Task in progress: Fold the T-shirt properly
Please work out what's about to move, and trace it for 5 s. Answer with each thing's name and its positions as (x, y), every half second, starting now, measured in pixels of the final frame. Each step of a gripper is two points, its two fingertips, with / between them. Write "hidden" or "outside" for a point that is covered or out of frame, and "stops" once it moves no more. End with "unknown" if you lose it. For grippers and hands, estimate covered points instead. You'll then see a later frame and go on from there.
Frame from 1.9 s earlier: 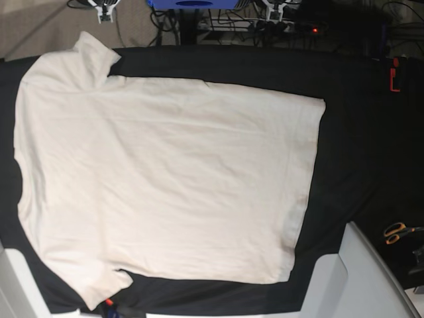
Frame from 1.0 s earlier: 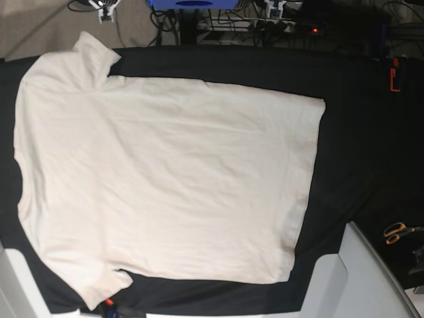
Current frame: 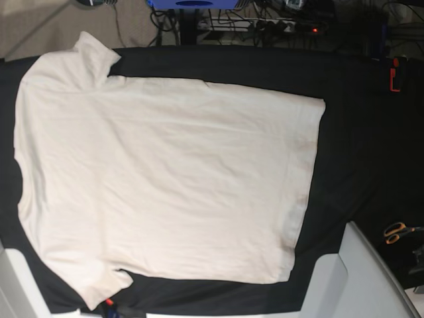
robot's left gripper: outside (342, 39)/(341, 39) (360, 80)/(359, 80) (341, 83)/(339, 83) (347, 83)/(346, 83) (354, 92)/(349, 95) (338, 92)/(330, 97) (321, 105)/(313, 111) (319, 106)/(311, 111) (333, 118)/(325, 122) (319, 124)/(309, 127)
robot's right gripper: outside (51, 31)/(51, 31) (33, 83)/(16, 77) (34, 79)/(22, 68) (40, 86)/(27, 76) (47, 81)/(46, 80) stops

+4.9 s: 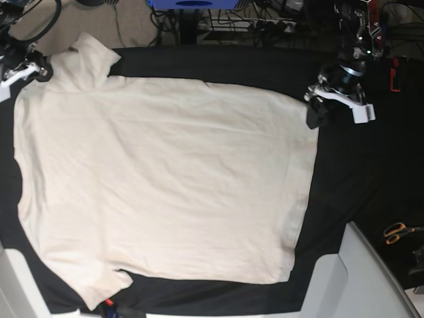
cream T-shirt: (156, 174) (156, 174) (156, 174) (156, 174) (156, 174) (156, 174) (155, 173) (153, 170) (151, 176) (150, 192) (150, 196)
robot's left gripper: (323, 125)/(313, 128) (323, 115)/(313, 119) (321, 105)/(311, 108) (331, 106)/(321, 109) (325, 114)/(314, 118) (311, 115)/(303, 118) (308, 102)/(307, 102) (311, 110)/(310, 110) (312, 135)/(311, 135) (309, 152)/(308, 152) (308, 165)/(307, 165)
robot's right gripper: (47, 80)/(46, 80) (47, 80)/(46, 80) (47, 80)/(46, 80) (47, 80)/(47, 80) (47, 80)/(47, 80) (47, 80)/(47, 80) (46, 76)/(46, 75) (35, 86)/(34, 85) (33, 121)/(33, 121) (34, 152)/(33, 152) (38, 171)/(37, 171)

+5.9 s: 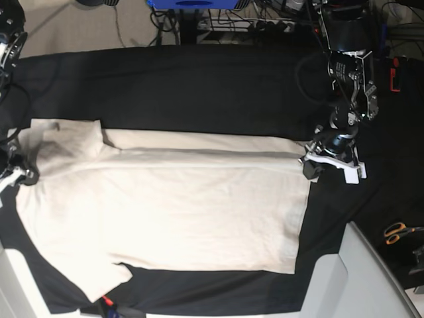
cream T-shirt: (150, 202) (151, 204) (151, 205) (151, 205) (151, 205) (151, 205) (151, 205) (151, 205) (151, 203) (150, 199) (153, 177)
robot's left gripper: (310, 177)/(309, 177) (311, 187)/(310, 188) (313, 191)/(309, 194) (358, 174)/(346, 183) (344, 131)/(331, 136) (339, 109)/(327, 115) (324, 126)/(314, 135) (312, 153)/(304, 163) (309, 156)/(308, 157) (301, 133)/(301, 133) (310, 119)/(309, 119)
robot's right gripper: (34, 186)/(33, 185) (47, 189)/(46, 189) (47, 201)/(33, 193) (5, 146)/outside (15, 148)/(13, 131) (23, 161)/(22, 152) (27, 155)/(27, 154) (29, 152)/(28, 150) (29, 152)/(28, 150) (19, 149)/(18, 147) (13, 132)/(12, 131)

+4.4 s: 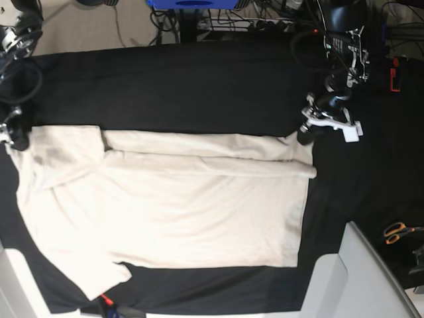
cream T-shirt: (151, 202) (152, 184) (156, 160) (159, 145) (159, 141) (161, 135) (160, 134) (164, 132) stops
robot's left gripper: (305, 142)/(304, 142) (308, 123)/(307, 123) (322, 101)/(321, 101) (323, 76)/(322, 77) (326, 71)/(325, 72) (325, 66)/(324, 67) (327, 67)/(326, 67) (353, 61)/(339, 68) (406, 65)/(390, 78) (394, 116)/(373, 122) (390, 122)/(368, 126)
robot's right gripper: (22, 151)/(22, 150) (14, 138)/(13, 137) (9, 121)/(8, 120) (14, 105)/(13, 104) (14, 105)/(13, 104) (16, 102)/(15, 101) (16, 94)/(15, 93) (11, 87)/(4, 76) outside (31, 201)/(18, 195) (37, 182)/(23, 177)

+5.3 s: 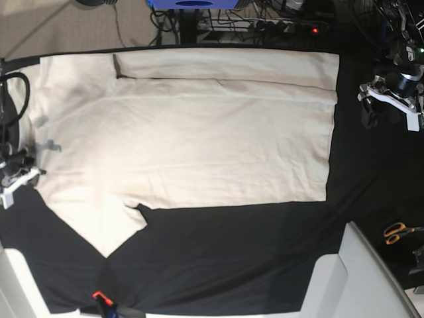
robot's left gripper: (389, 122)/(367, 126) (388, 122)/(366, 126) (379, 123)/(357, 126) (376, 123)/(353, 126) (376, 123)/(353, 125) (377, 122)/(354, 124) (376, 119)/(353, 122) (375, 119)/(353, 122) (373, 152)/(353, 158) (332, 179)/(312, 185) (318, 162)/(317, 162)
robot's right gripper: (34, 186)/(34, 186) (31, 173)/(30, 173) (30, 158)/(29, 158) (33, 152)/(18, 150) (56, 167)/(42, 162) (54, 166)/(39, 161) (45, 165)/(31, 160) (53, 168)/(40, 163) (52, 164)/(51, 164) stops

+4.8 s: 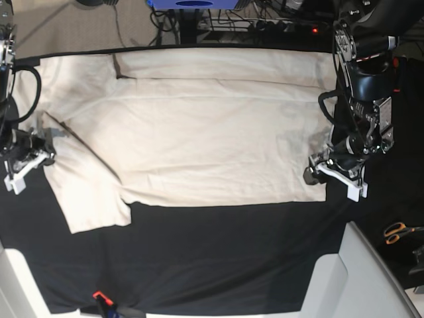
cream T-shirt: (167, 130) (167, 121) (167, 121) (166, 121) (166, 121) (166, 121) (167, 124) (169, 128) stops
robot's left gripper: (326, 171)/(307, 177) (333, 141)/(332, 141) (349, 144)/(329, 149) (351, 175)/(329, 184) (345, 173)/(324, 184) (329, 176)/(327, 177) (313, 190)/(312, 191) (324, 221)/(323, 221) (334, 214)/(334, 214) (336, 209)/(335, 210) (337, 193)/(336, 193)
robot's right gripper: (52, 164)/(51, 164) (52, 164)/(51, 164) (53, 164)/(52, 164) (53, 163)/(52, 163) (53, 163)/(52, 162) (53, 163)/(52, 162) (52, 180)/(51, 180) (51, 191)/(50, 191) (47, 211)/(46, 211) (48, 210)/(47, 210) (55, 200)/(54, 200)

